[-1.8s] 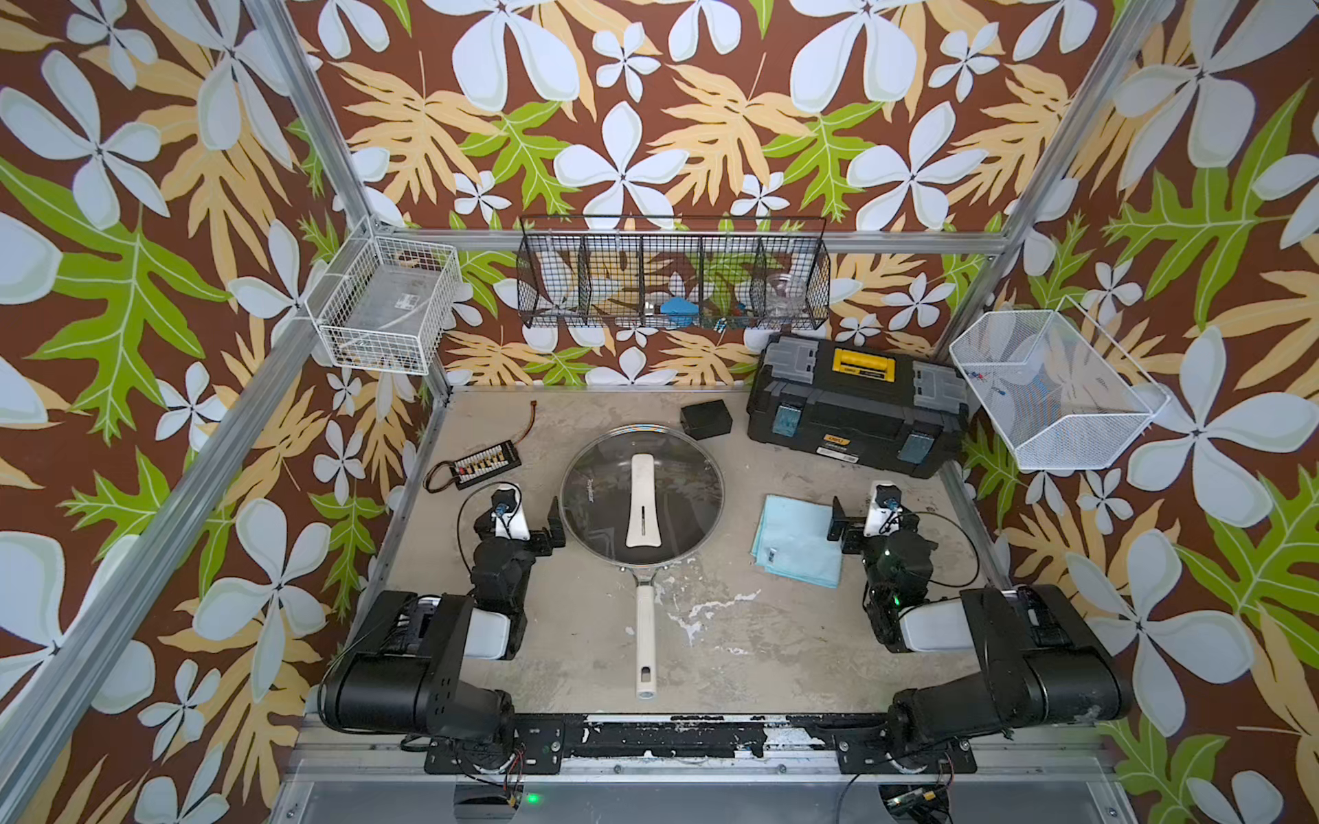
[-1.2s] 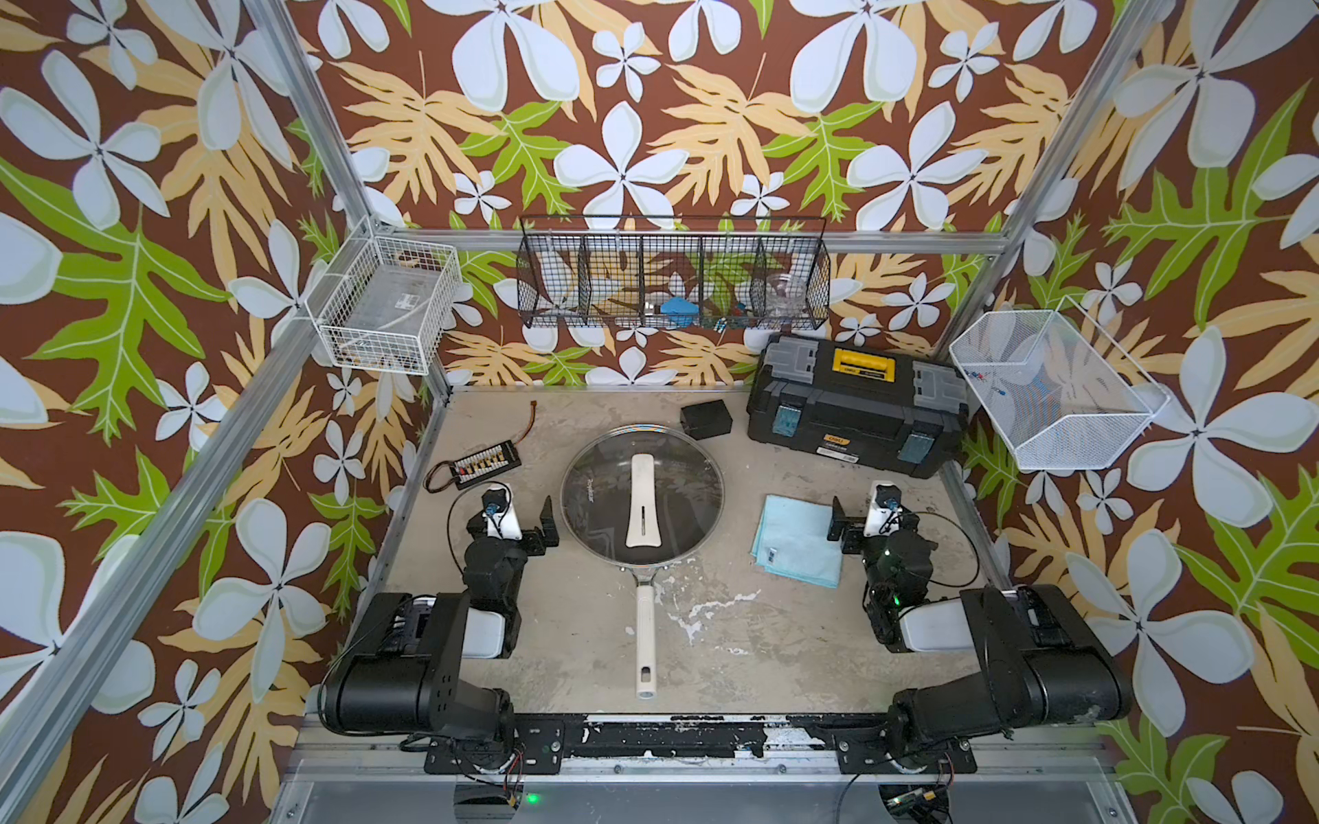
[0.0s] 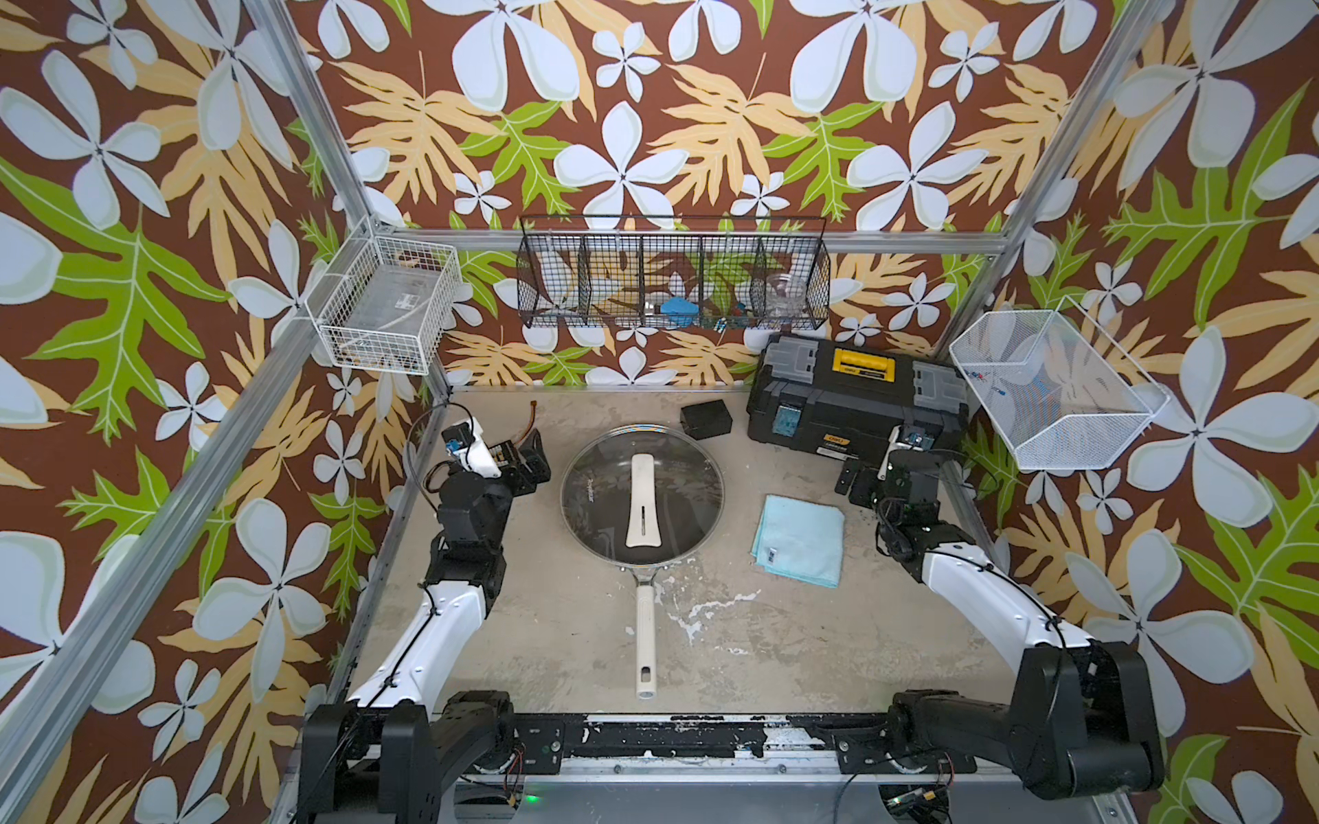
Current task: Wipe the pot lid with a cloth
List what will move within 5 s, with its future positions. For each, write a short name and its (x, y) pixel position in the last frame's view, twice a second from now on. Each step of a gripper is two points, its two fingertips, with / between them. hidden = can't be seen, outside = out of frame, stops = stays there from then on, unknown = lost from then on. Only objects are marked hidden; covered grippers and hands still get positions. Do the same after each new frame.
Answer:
robot's left gripper: (488, 445)/(538, 432) (533, 435)/(579, 423) (580, 441)/(626, 434) (598, 450)/(644, 451) (606, 471)/(648, 475) (621, 476)/(659, 480) (629, 495)/(663, 500) (632, 492)/(661, 496) (637, 495)/(656, 498) (635, 496)/(658, 499) (627, 483)/(651, 486)
robot's right gripper: (846, 463)/(898, 477) (792, 506)/(842, 514) (781, 532)/(830, 539) (780, 537)/(829, 545) (771, 528)/(811, 533) (783, 525)/(785, 525) stops

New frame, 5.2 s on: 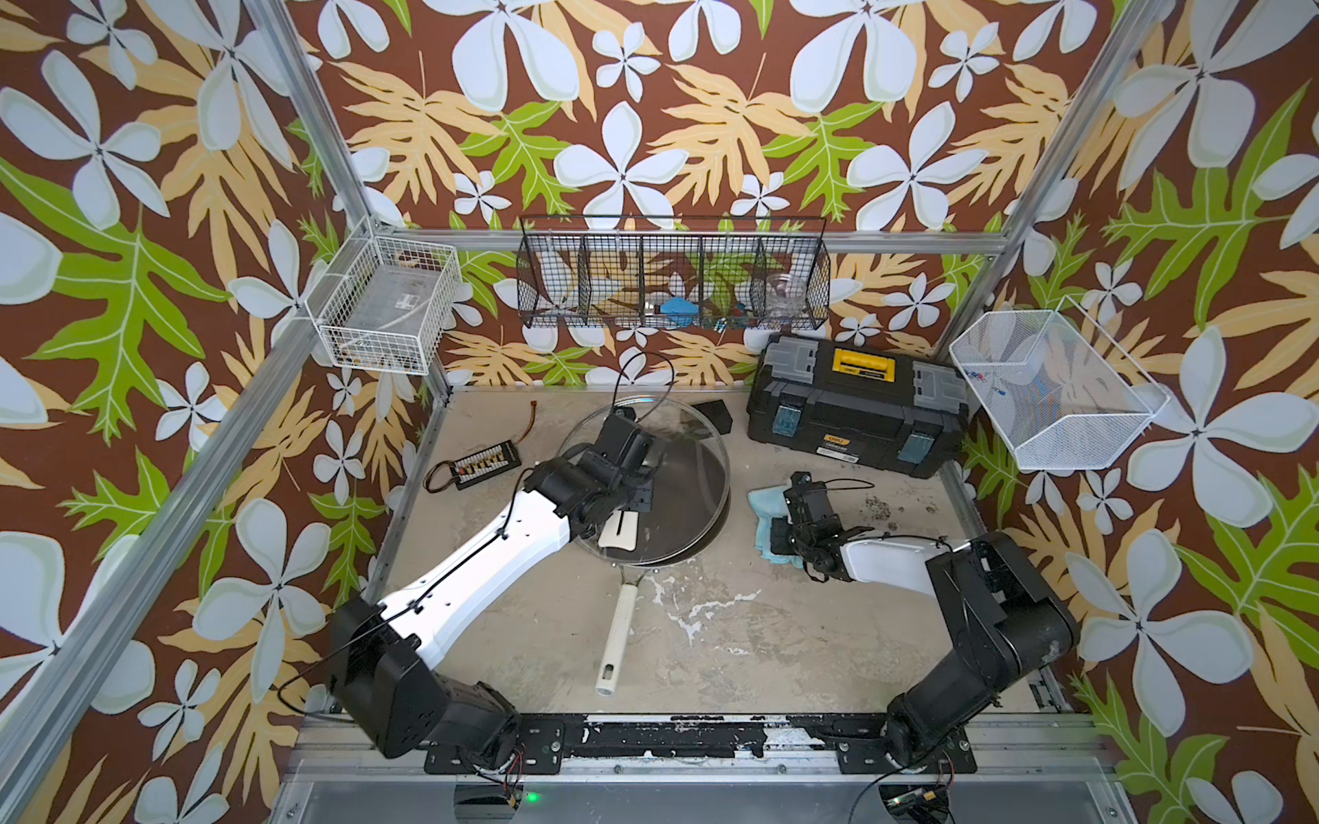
glass pot lid: (641, 484) (655, 470) (678, 478) (688, 484) (695, 482) (701, 494) (706, 473) (711, 454) (711, 449) stops
light blue cloth: (787, 527) (789, 534) (781, 503) (773, 505) (750, 509) (740, 507) (739, 476) (739, 447) (743, 426) (743, 406) (731, 385)
robot's left gripper: (621, 482)/(646, 485) (625, 473)/(649, 478) (636, 484)/(657, 493) (644, 490)/(661, 501) (650, 487)/(663, 501) (654, 496)/(665, 511) (658, 471)/(668, 485) (664, 459)/(673, 476) (670, 457)/(676, 473) stops
robot's right gripper: (783, 532)/(786, 532) (792, 537)/(795, 537) (786, 507)/(789, 506) (779, 511)/(782, 509) (761, 516)/(763, 514) (753, 515)/(754, 512) (751, 484)/(752, 481) (745, 459)/(745, 456) (749, 442)/(749, 438) (739, 409)/(739, 406) (724, 383)/(724, 380)

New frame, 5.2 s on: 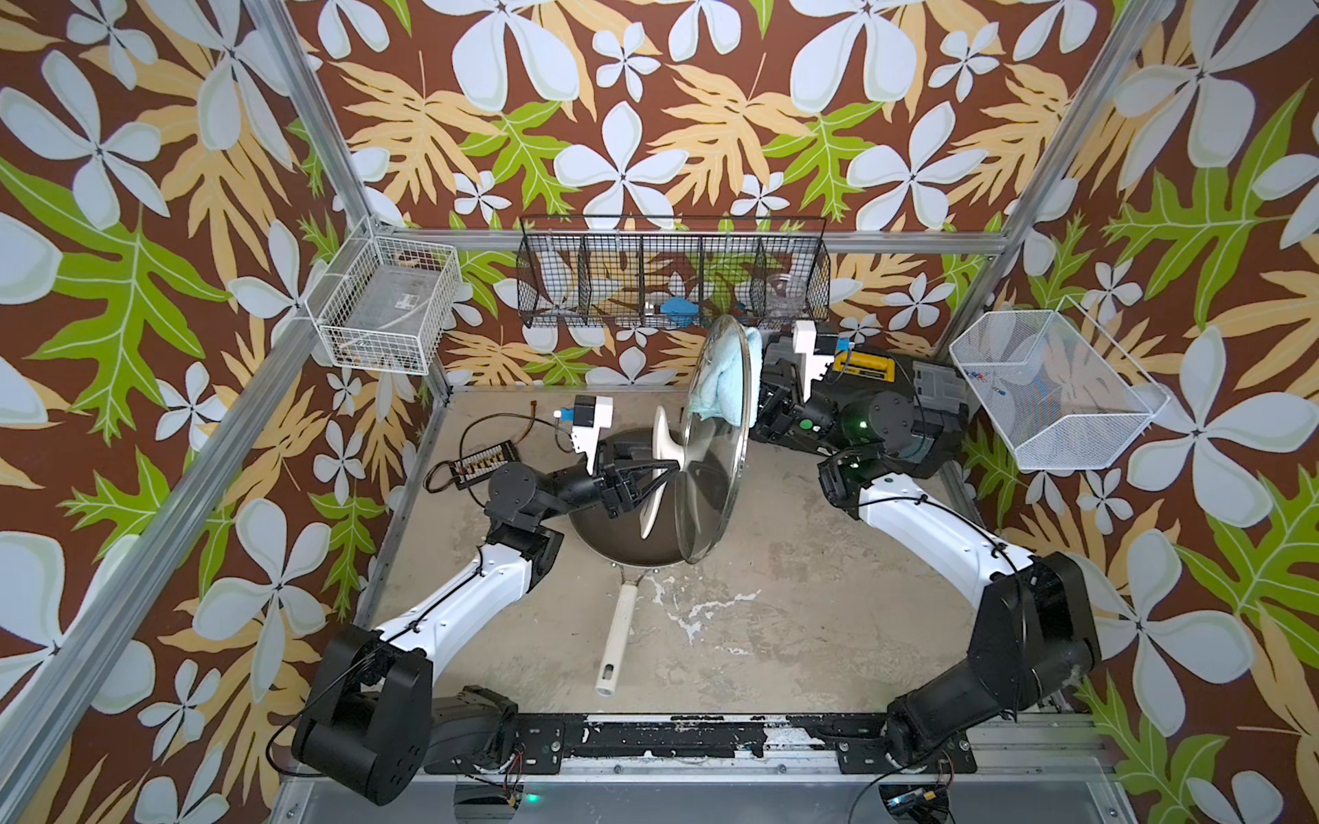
light blue cloth: (725, 377) (717, 369) (707, 380) (699, 419) (699, 456) (713, 478) (734, 468) (737, 428) (721, 391) (709, 365) (696, 359)
robot's right gripper: (718, 374)/(718, 371) (702, 358)/(702, 356) (691, 380)/(691, 378) (681, 429)/(681, 427) (682, 467)/(681, 465) (701, 488)/(700, 486) (725, 482)/(724, 479) (715, 429)/(713, 426) (702, 386)/(700, 383) (690, 359)/(689, 357) (674, 360)/(673, 359)

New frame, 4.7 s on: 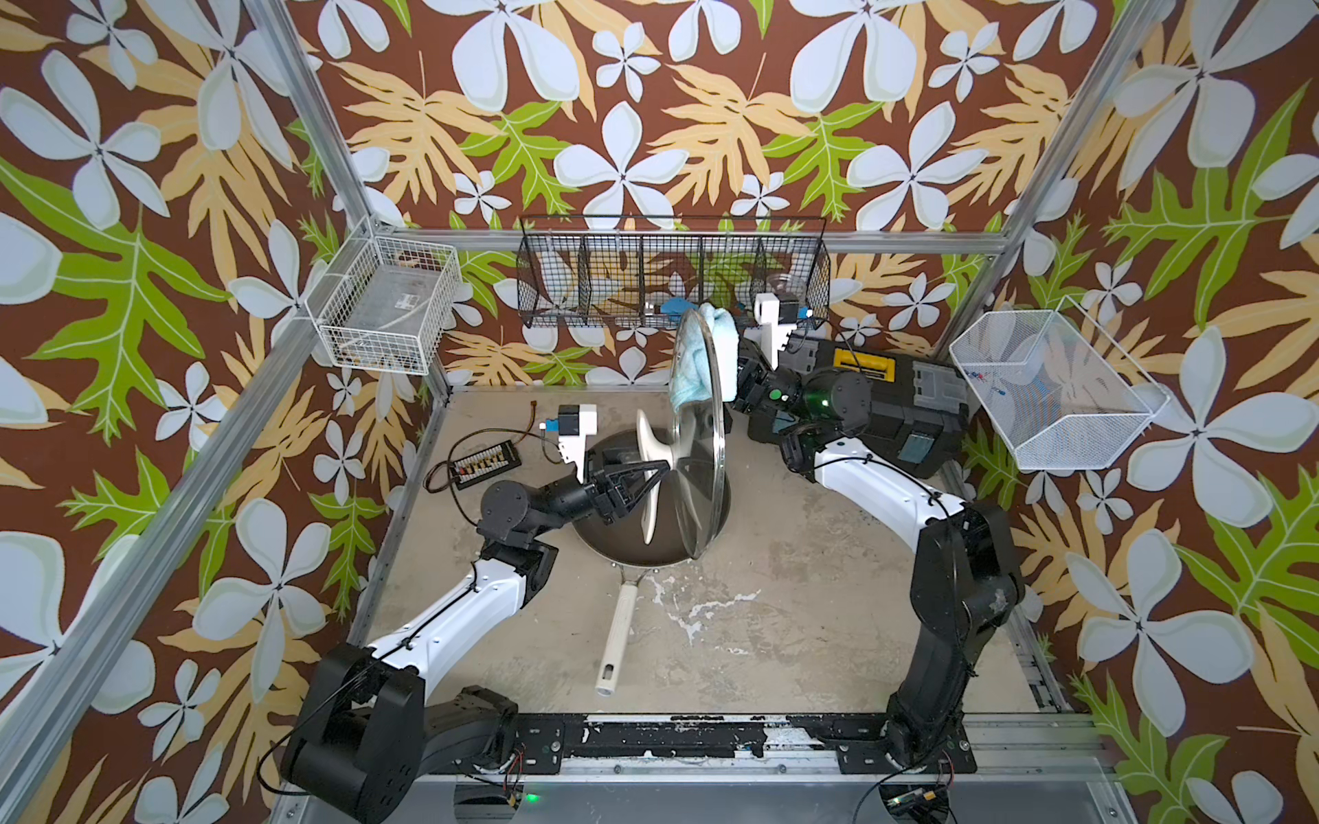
glass pot lid: (699, 433) (697, 426) (703, 420) (699, 416) (696, 418) (694, 421) (688, 420) (686, 418) (688, 414) (667, 423) (651, 431)
light blue cloth: (705, 356) (690, 360) (692, 404) (692, 454) (693, 429) (694, 398) (682, 387) (668, 418) (686, 474) (701, 479) (733, 489)
robot's left gripper: (663, 451)/(668, 465) (662, 446)/(667, 460) (664, 433)/(670, 450) (658, 430)/(667, 446) (654, 432)/(665, 447) (653, 440)/(664, 454) (650, 439)/(661, 452) (649, 437)/(660, 450) (645, 430)/(660, 442) (625, 436)/(645, 445) (616, 441)/(638, 449)
robot's right gripper: (685, 355)/(684, 352) (672, 365)/(671, 364) (675, 412)/(674, 411) (681, 461)/(680, 461) (697, 466)/(695, 464) (693, 402)/(691, 400) (657, 394)/(656, 393) (647, 427)/(645, 427) (676, 477)/(675, 477) (696, 479)/(697, 478) (738, 493)/(740, 491)

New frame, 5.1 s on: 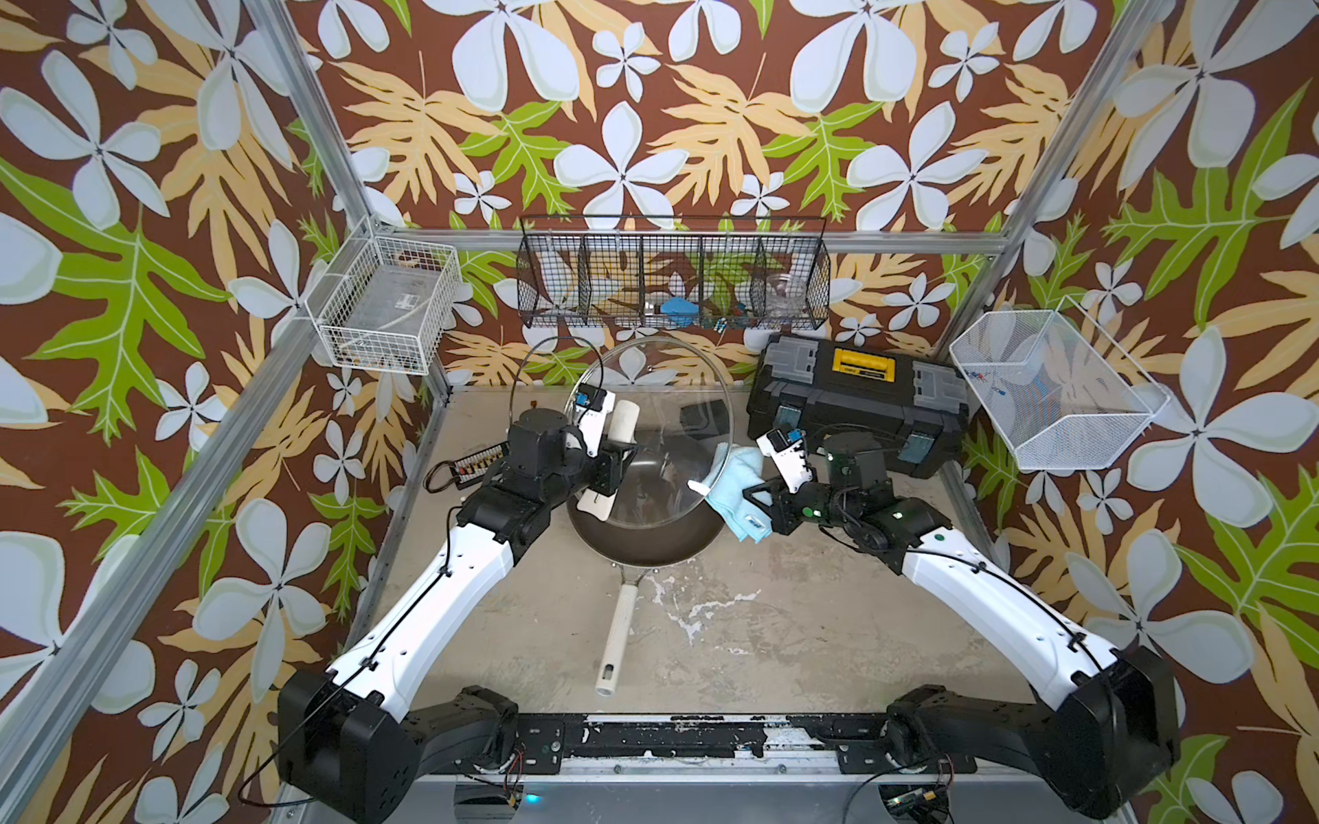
glass pot lid: (649, 433) (655, 435) (673, 438) (678, 433) (678, 438) (678, 441) (678, 443) (674, 452) stops
light blue cloth: (738, 490) (744, 490) (719, 492) (692, 502) (682, 501) (676, 503) (676, 506) (699, 464) (706, 454) (684, 487) (671, 507)
robot's left gripper: (616, 439)/(637, 448) (622, 439)/(643, 447) (640, 440)/(661, 448) (650, 434)/(671, 442) (656, 439)/(677, 448) (652, 441)/(673, 450) (652, 441)/(673, 450) (646, 449)/(668, 459) (643, 456)/(664, 467) (648, 446)/(669, 456) (649, 445)/(670, 454)
robot's right gripper: (744, 493)/(746, 491) (757, 492)/(760, 490) (734, 499)/(737, 496) (703, 511)/(705, 508) (687, 499)/(690, 495) (693, 503)/(696, 500) (690, 504)/(693, 501) (722, 467)/(725, 465) (727, 452)/(730, 449) (695, 489)/(698, 486) (681, 509)/(684, 506)

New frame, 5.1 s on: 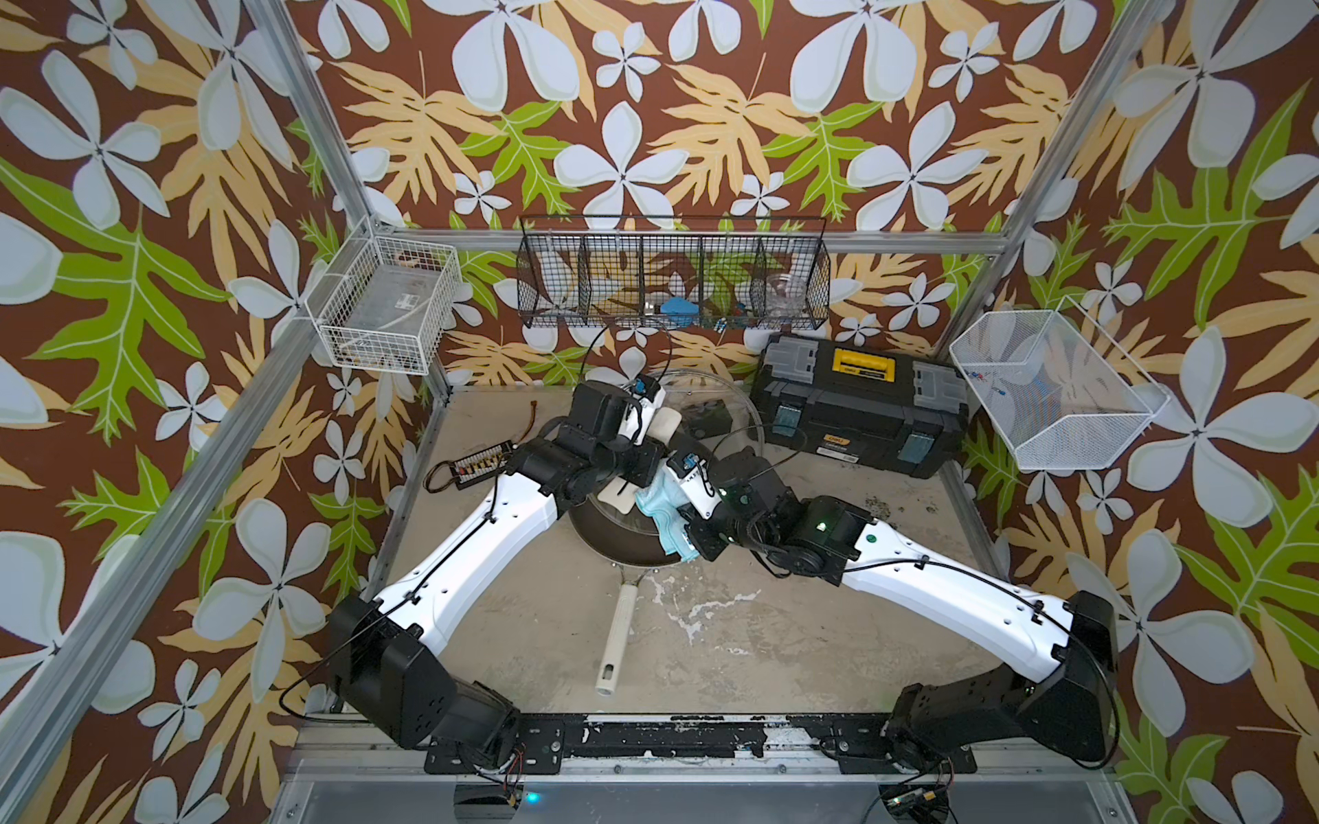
glass pot lid: (672, 453) (668, 459) (668, 476) (669, 493) (670, 505) (672, 511) (674, 517) (676, 516) (672, 507) (674, 508) (680, 517)
light blue cloth: (670, 509) (674, 503) (693, 498) (713, 493) (728, 495) (726, 492) (708, 464) (705, 452) (742, 493) (737, 491) (721, 463)
robot's left gripper: (649, 444)/(670, 453) (646, 446)/(667, 456) (644, 460)/(663, 475) (647, 480)/(662, 501) (654, 483)/(665, 507) (660, 487)/(670, 512) (658, 494)/(667, 519) (658, 490)/(667, 515) (656, 482)/(666, 508) (661, 482)/(671, 508) (667, 492)/(673, 519)
robot's right gripper: (680, 511)/(683, 508) (689, 502)/(692, 499) (717, 483)/(720, 480) (732, 486)/(735, 483) (744, 505)/(747, 502) (739, 498)/(742, 495) (716, 460)/(719, 458) (723, 462)/(726, 459) (757, 504)/(760, 501) (748, 498)/(750, 495) (736, 467)/(739, 464)

